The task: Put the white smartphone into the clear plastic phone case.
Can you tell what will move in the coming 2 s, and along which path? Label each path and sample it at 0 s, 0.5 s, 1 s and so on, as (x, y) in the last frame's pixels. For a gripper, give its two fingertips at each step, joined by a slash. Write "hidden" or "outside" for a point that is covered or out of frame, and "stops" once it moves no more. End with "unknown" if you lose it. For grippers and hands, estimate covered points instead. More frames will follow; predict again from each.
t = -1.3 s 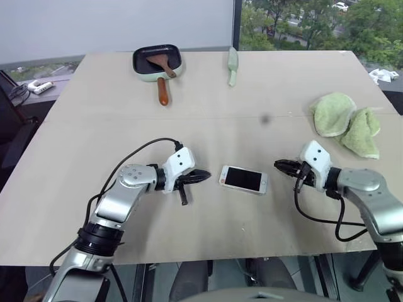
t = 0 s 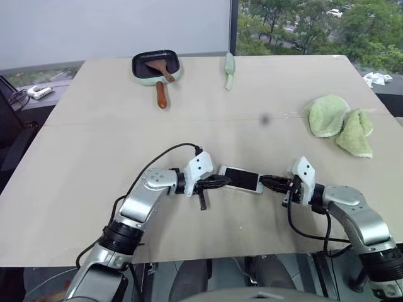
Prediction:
right gripper: (259, 178)/(260, 181) (259, 182)/(260, 185) (258, 187)/(259, 189) stops

